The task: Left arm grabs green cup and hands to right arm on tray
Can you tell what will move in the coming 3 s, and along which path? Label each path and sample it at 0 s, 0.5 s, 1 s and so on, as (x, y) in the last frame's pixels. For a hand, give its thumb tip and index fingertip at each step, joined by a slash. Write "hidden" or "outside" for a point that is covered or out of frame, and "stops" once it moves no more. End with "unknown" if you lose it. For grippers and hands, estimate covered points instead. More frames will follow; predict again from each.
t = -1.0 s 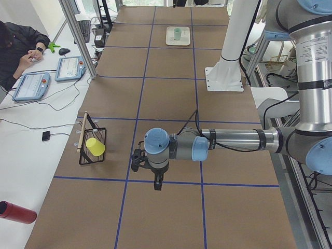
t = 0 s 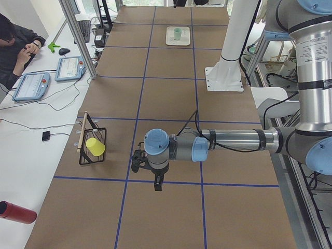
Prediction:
human hand on the left: (26, 49)/(30, 50) (27, 41)/(30, 43) (28, 38)/(31, 41) (28, 38)/(31, 41) stops
human hand on the right: (26, 46)/(25, 51) (28, 38)/(26, 43) (28, 35)/(27, 40) stops

